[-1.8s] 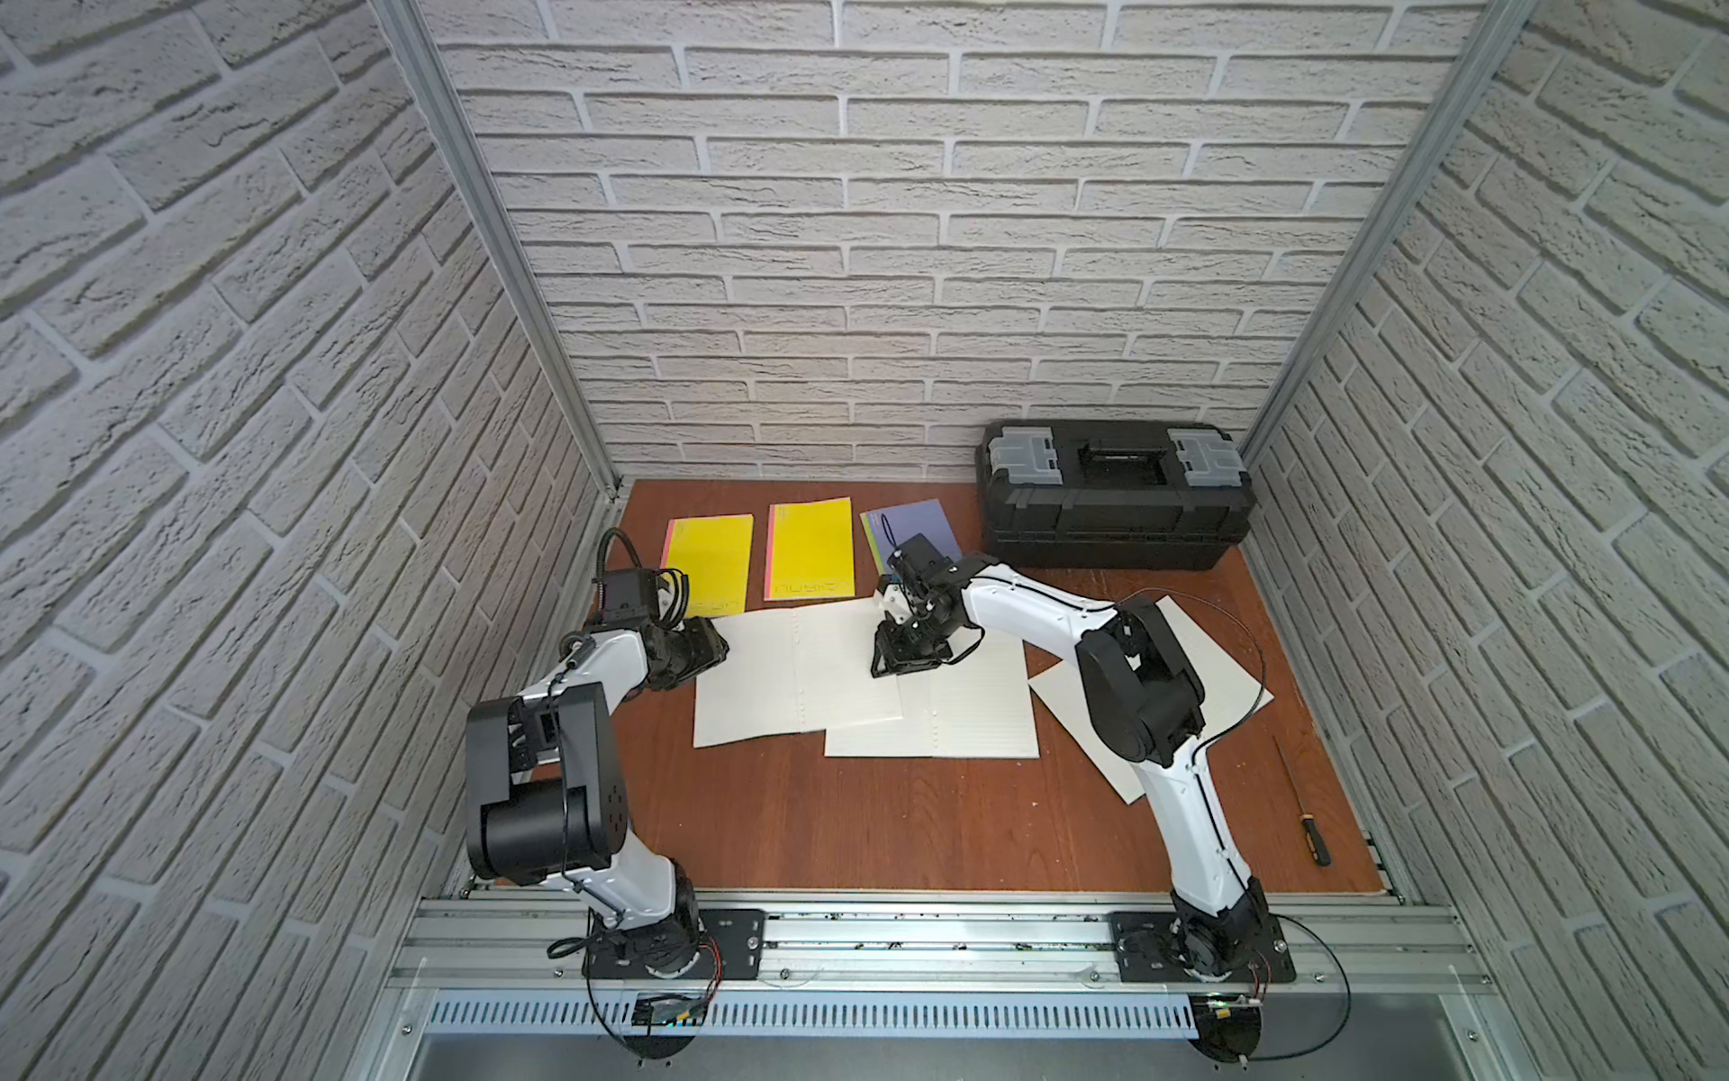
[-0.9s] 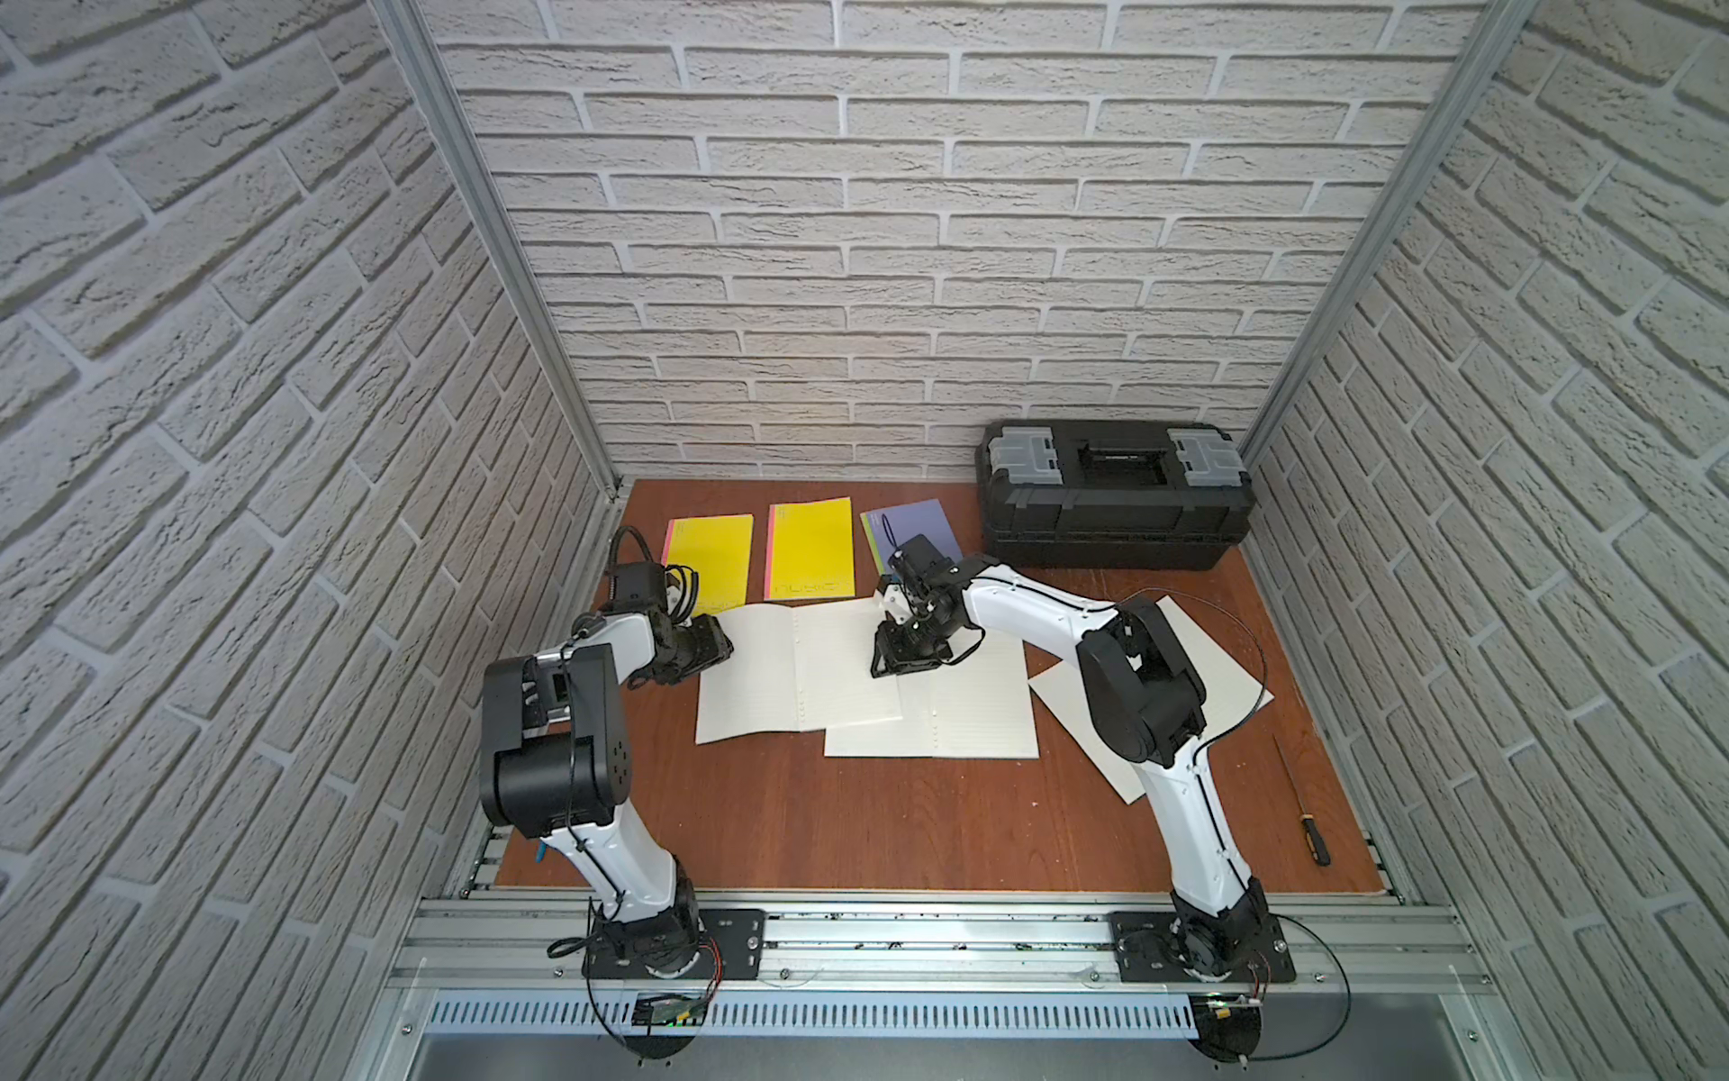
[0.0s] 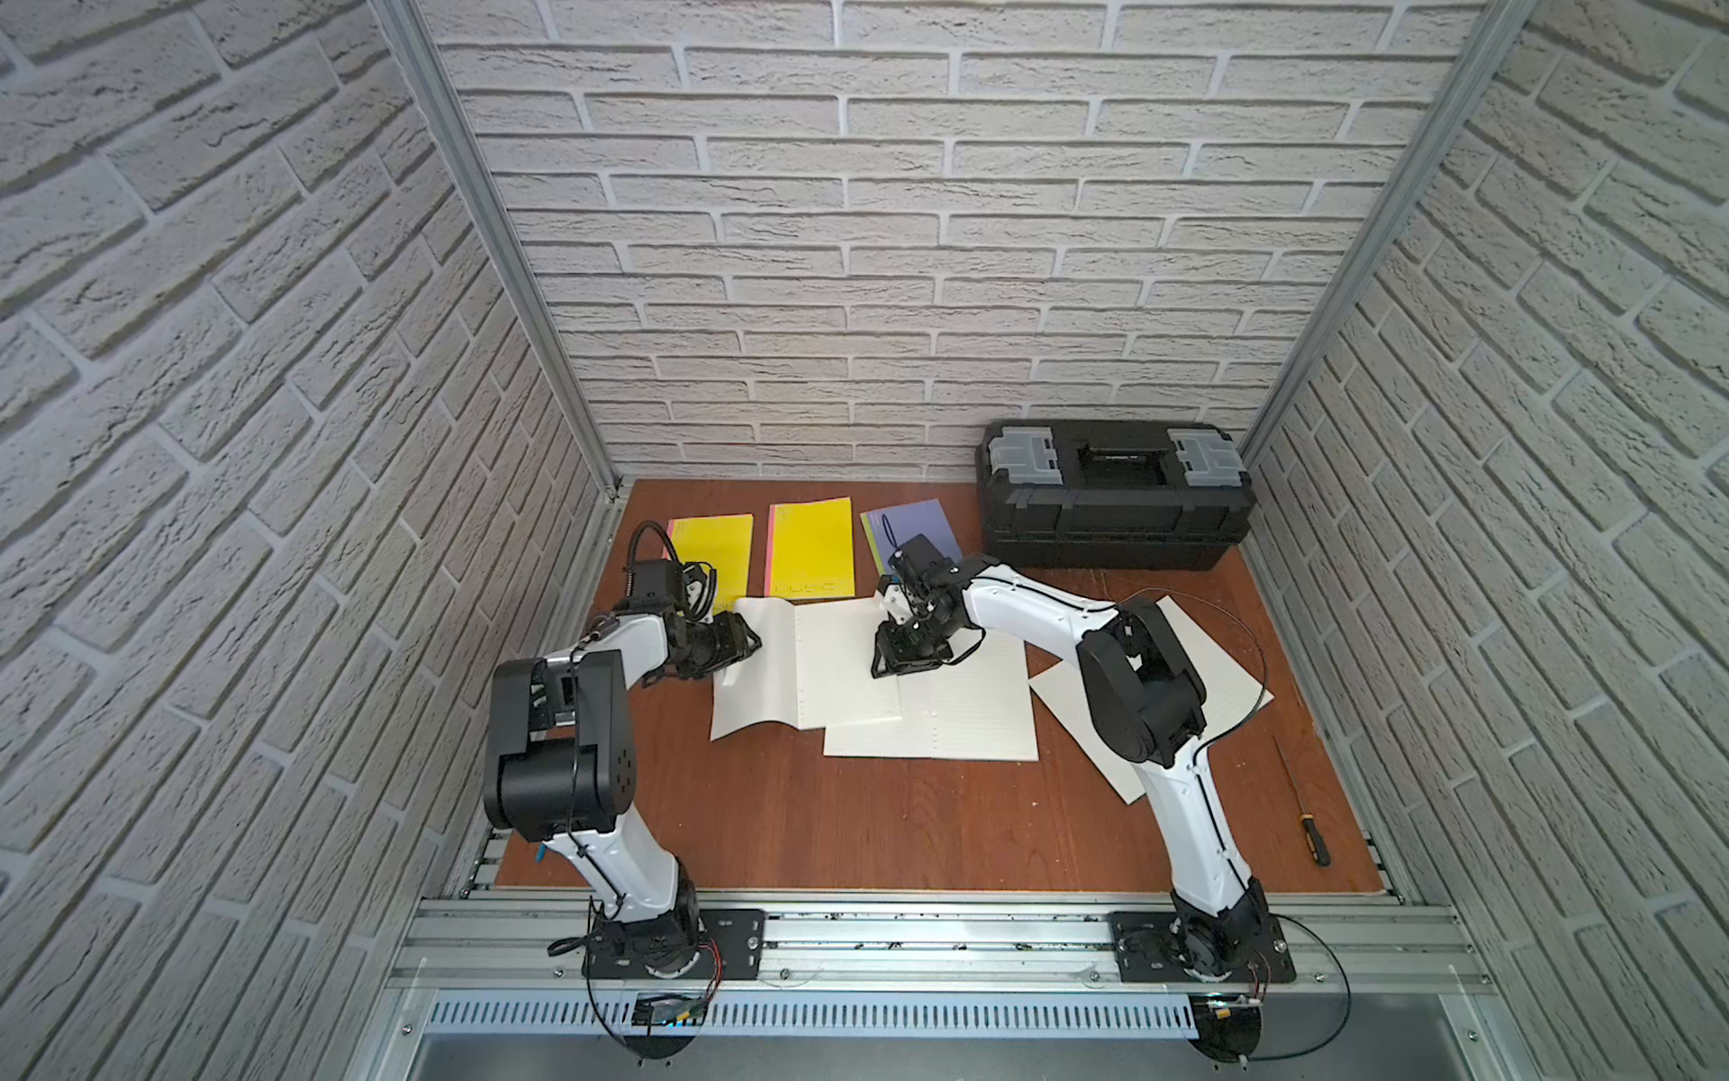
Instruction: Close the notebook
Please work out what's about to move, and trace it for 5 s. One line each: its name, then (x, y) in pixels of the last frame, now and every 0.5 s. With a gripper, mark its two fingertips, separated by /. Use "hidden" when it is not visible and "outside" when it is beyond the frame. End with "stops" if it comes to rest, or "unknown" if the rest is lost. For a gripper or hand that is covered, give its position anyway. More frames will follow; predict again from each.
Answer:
purple nusign notebook: (805, 665) (797, 670) (797, 670) (797, 670) (797, 669) (797, 666) (804, 660) (815, 656) (825, 654) (835, 649) (846, 654)
robot's left gripper: (734, 656)/(761, 644) (752, 646)/(778, 634) (714, 666)/(744, 652) (697, 686)/(730, 669) (695, 708)/(729, 690) (695, 713)/(729, 695) (714, 698)/(747, 681) (740, 691)/(770, 675) (763, 684)/(792, 669) (784, 656)/(812, 644) (822, 636)/(850, 628)

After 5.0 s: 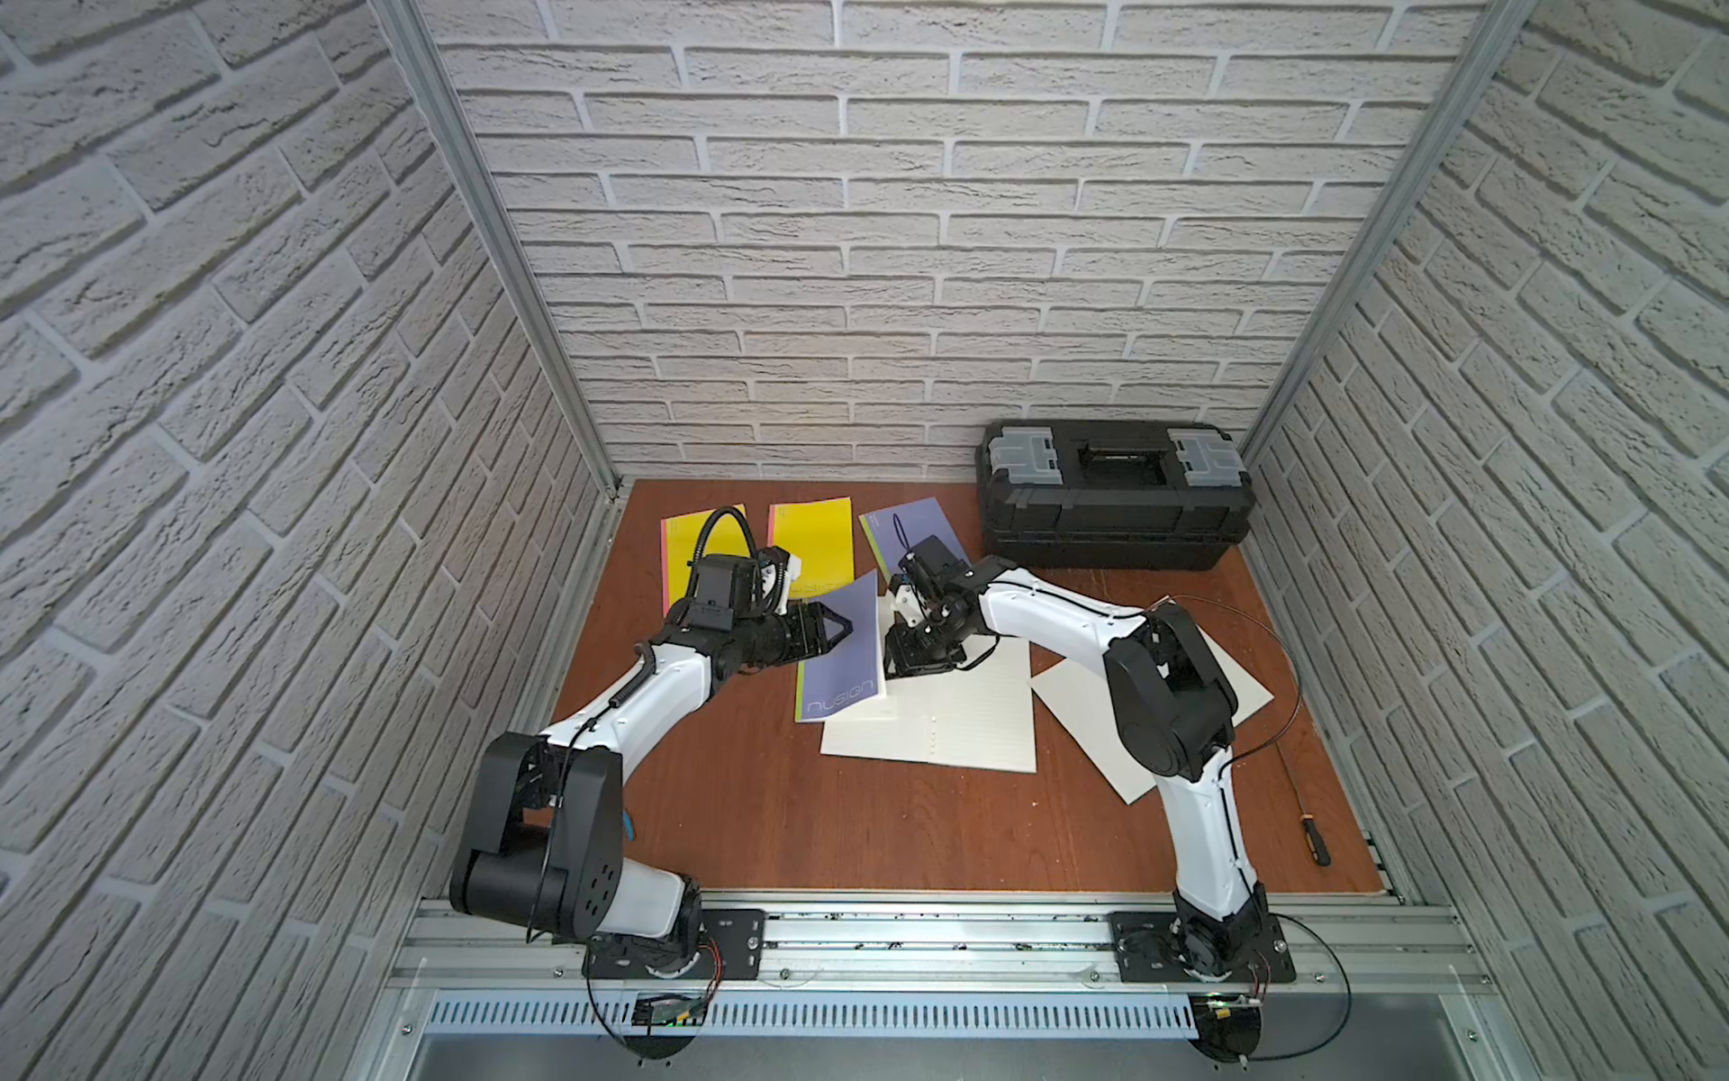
purple nusign notebook: (846, 654) (846, 654) (846, 655) (848, 658) (848, 659) (848, 659) (847, 659) (842, 664) (831, 677) (816, 692) (816, 692)
robot's left gripper: (822, 636)/(850, 628) (829, 633)/(859, 626) (847, 643)/(878, 638) (850, 656)/(879, 654) (850, 656)/(878, 655) (840, 663)/(870, 661) (792, 672)/(825, 666) (793, 681)/(824, 674) (782, 689)/(814, 681) (763, 700)/(797, 690) (759, 715)/(789, 706)
robot's right gripper: (886, 673)/(910, 670) (905, 643)/(930, 641) (898, 639)/(923, 637) (895, 654)/(916, 653) (887, 666)/(902, 666) (886, 671)/(898, 671) (887, 672)/(896, 672) (883, 675)/(891, 675) (872, 686)/(880, 685) (858, 697)/(866, 696) (858, 697)/(866, 696)

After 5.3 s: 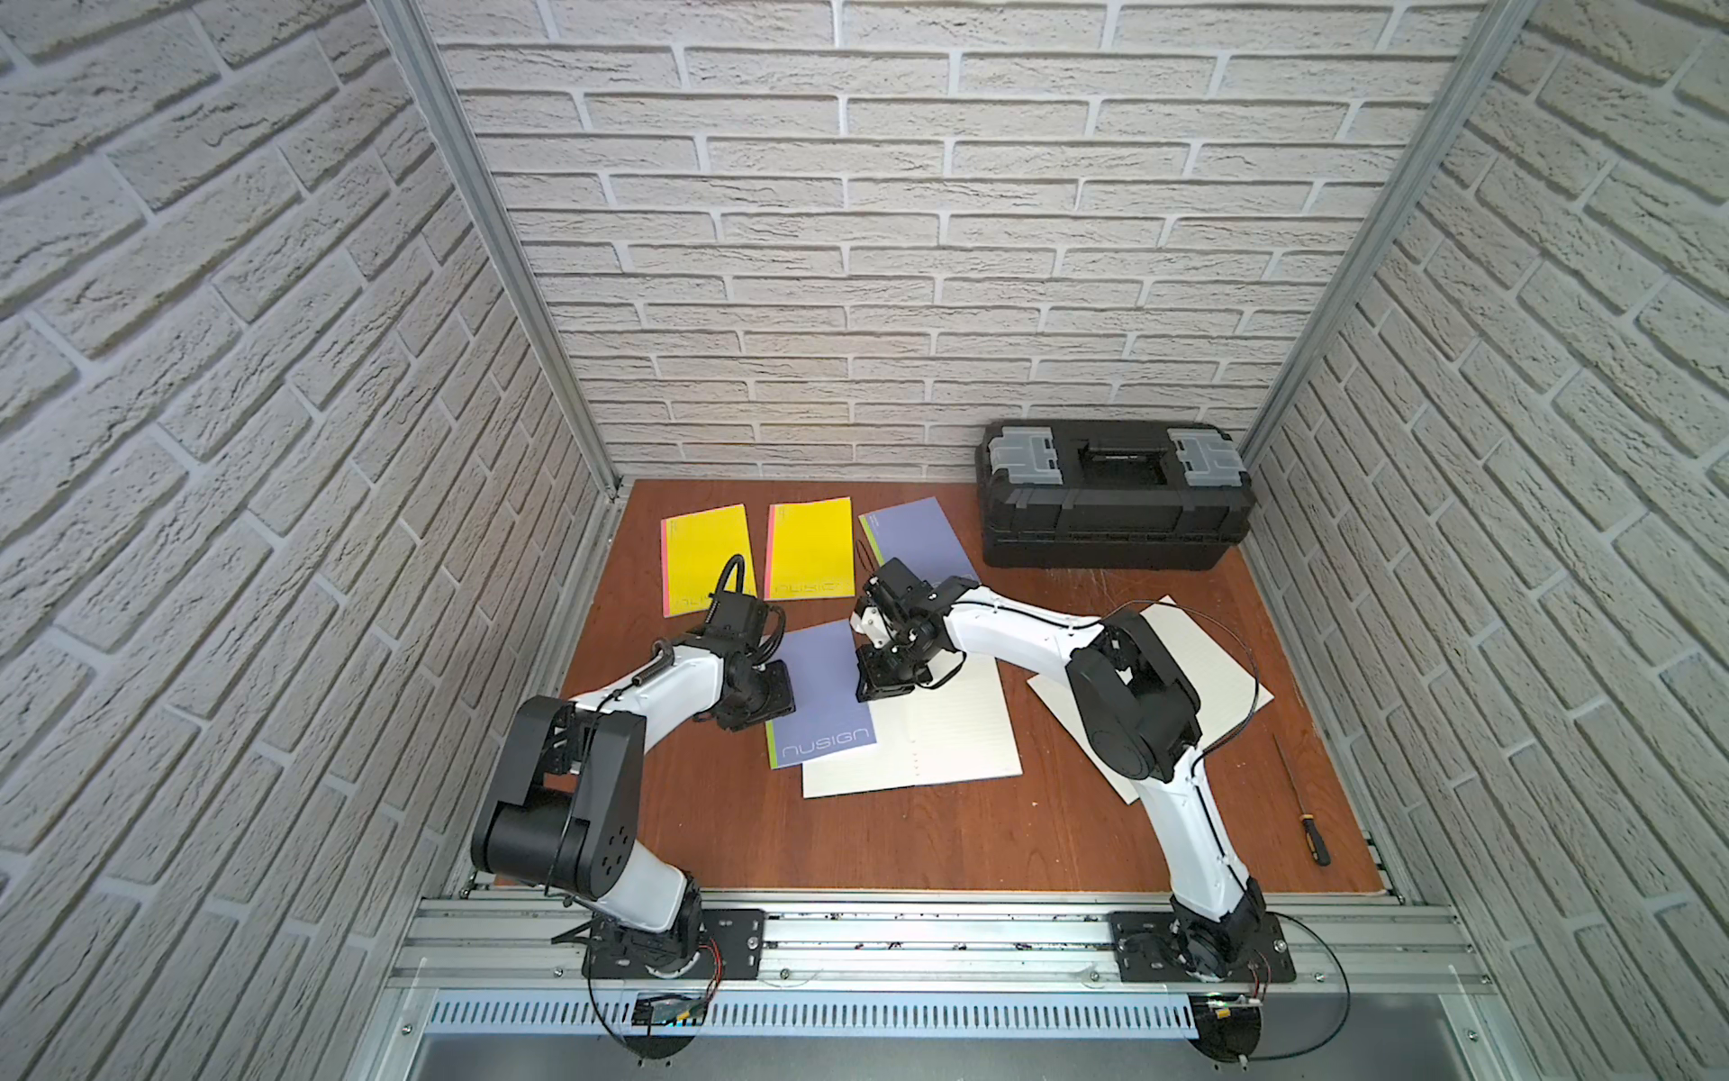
purple nusign notebook: (816, 692) (805, 696) (788, 701) (773, 707) stops
notebook with cream pages: (905, 719) (894, 721) (881, 725) stops
robot's left gripper: (762, 714)/(791, 704) (756, 708)/(784, 696) (743, 705)/(772, 691) (740, 705)/(770, 691) (739, 703)/(769, 689) (739, 703)/(769, 688) (777, 659)/(809, 651) (790, 675)/(822, 673) (787, 682)/(820, 681) stops
robot's right gripper: (858, 698)/(866, 696) (848, 699)/(856, 698) (828, 708)/(836, 706) (818, 713)/(827, 711) (814, 719)/(828, 717) (847, 695)/(866, 690) (863, 688)/(883, 681) stops

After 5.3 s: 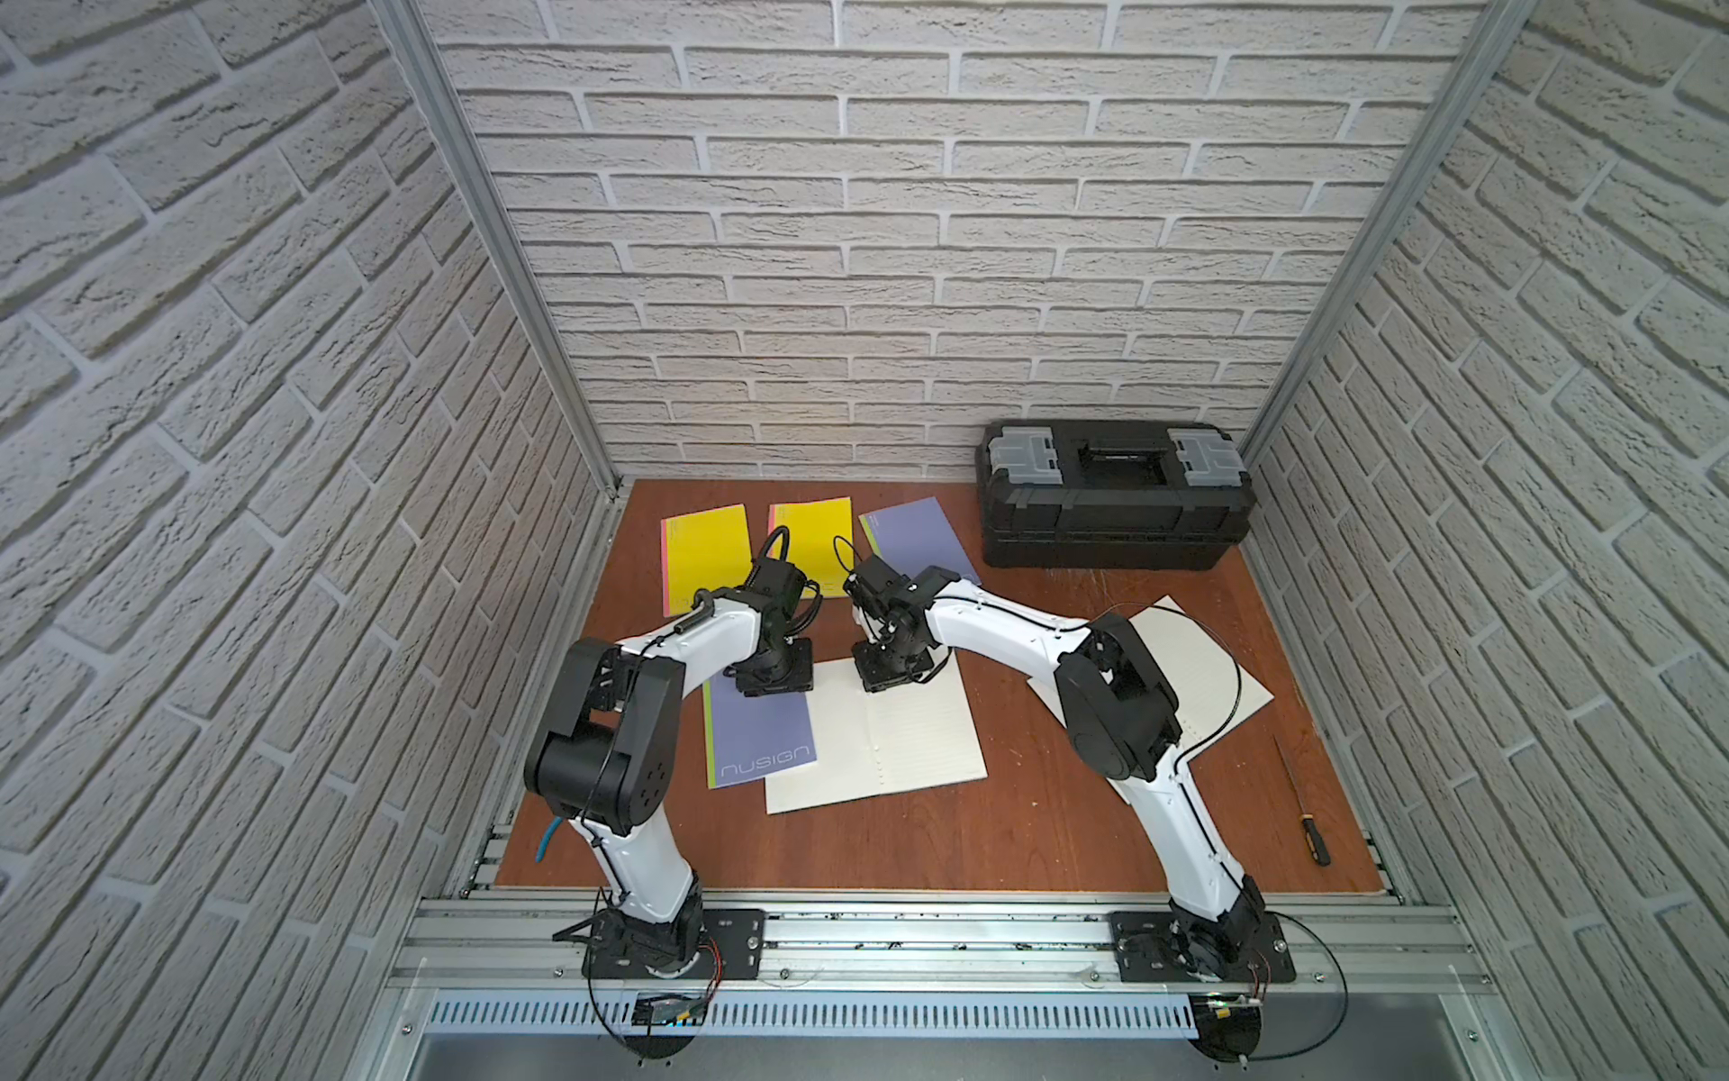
purple nusign notebook: (759, 711) (727, 708) stops
notebook with cream pages: (867, 727) (889, 705) (889, 705) (889, 705) (891, 705) (891, 705) (891, 705) (901, 704) stops
robot's right gripper: (871, 685)/(889, 680) (901, 665)/(919, 662) (903, 664)/(921, 660) (903, 664)/(921, 660) (916, 670)/(939, 665) (927, 714)/(944, 709) (932, 733)/(949, 728) (943, 717)/(960, 713) (957, 704)/(974, 700) (934, 719)/(952, 712) (923, 723)/(941, 716)

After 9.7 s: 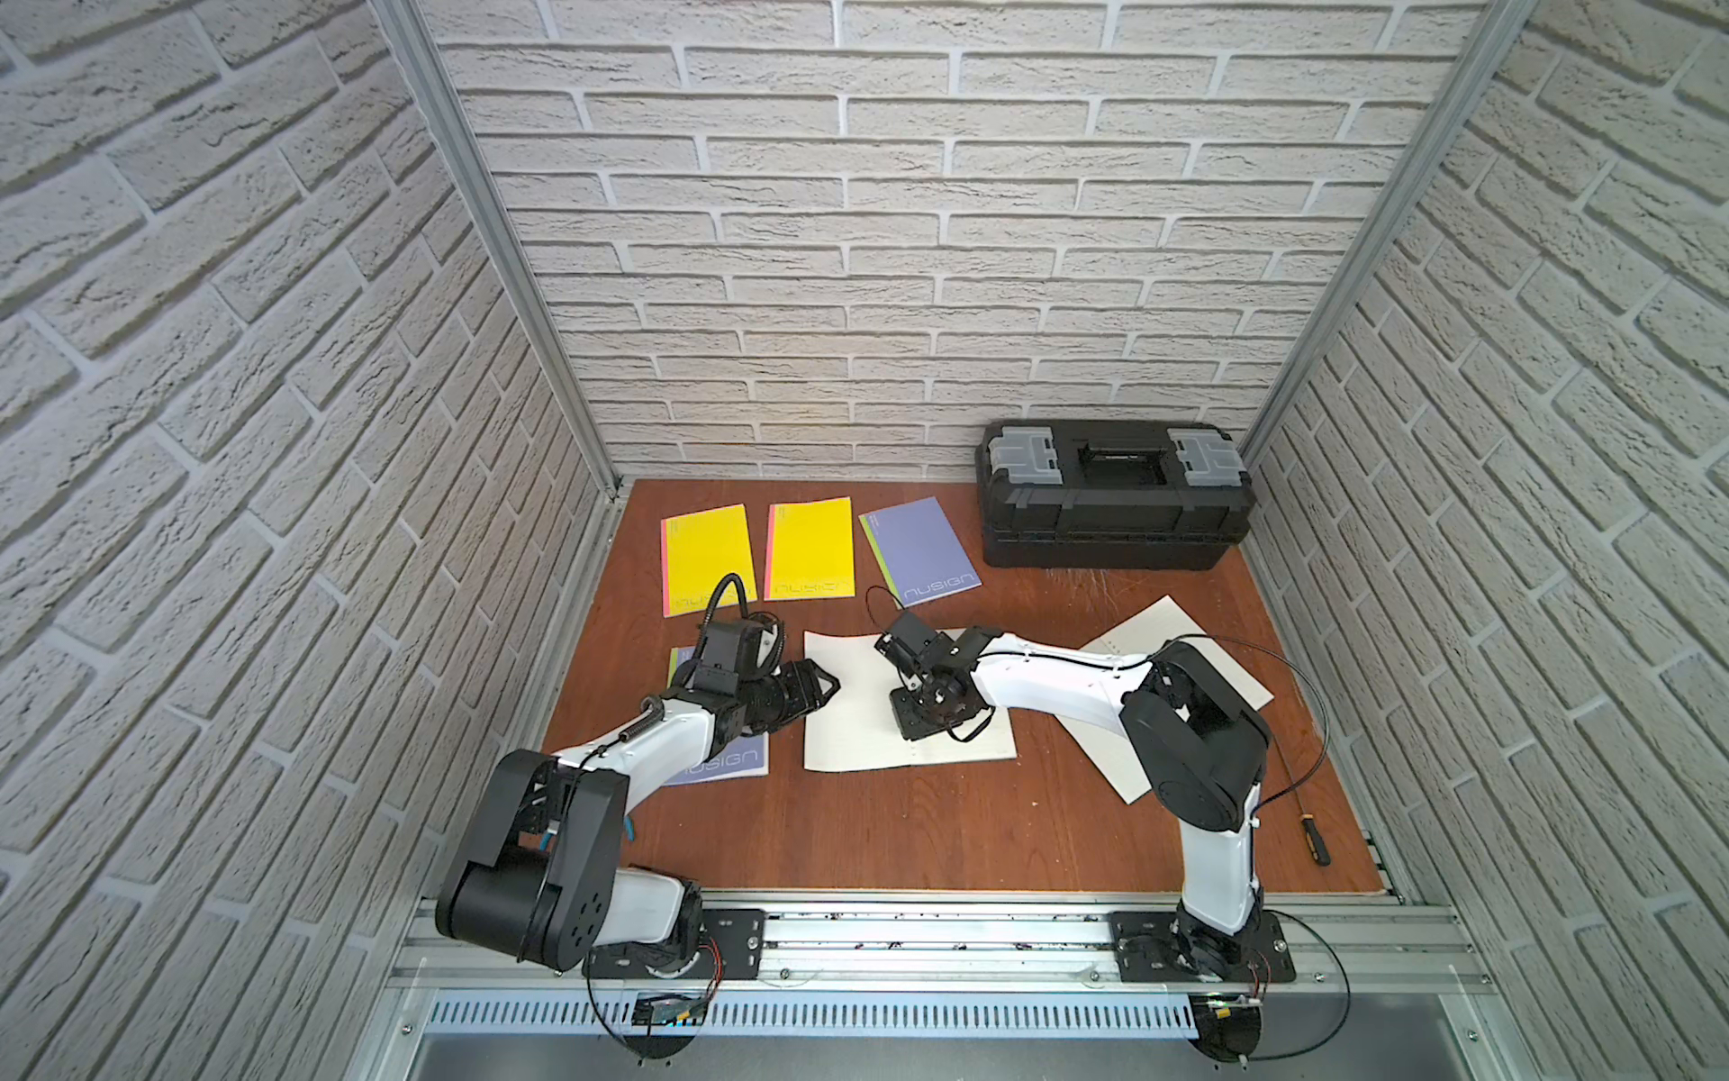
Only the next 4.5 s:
notebook with cream pages: (905, 700) (900, 695) (900, 695) (900, 700) (892, 700) (879, 696) (875, 694) stops
robot's left gripper: (811, 702)/(839, 687) (826, 699)/(850, 684) (819, 700)/(833, 692) (823, 693)/(824, 692) (808, 694)/(809, 694) (796, 687)/(797, 687) (793, 683)/(800, 680) (796, 674)/(809, 667) (814, 661)/(827, 655) (842, 651)/(854, 646)
robot's right gripper: (907, 726)/(925, 721) (898, 726)/(916, 721) (898, 726)/(916, 721) (913, 736)/(932, 730) (935, 719)/(955, 713) (953, 710)/(974, 704) (952, 714)/(974, 709) (945, 713)/(967, 709) (921, 725)/(942, 719) (938, 716)/(961, 712)

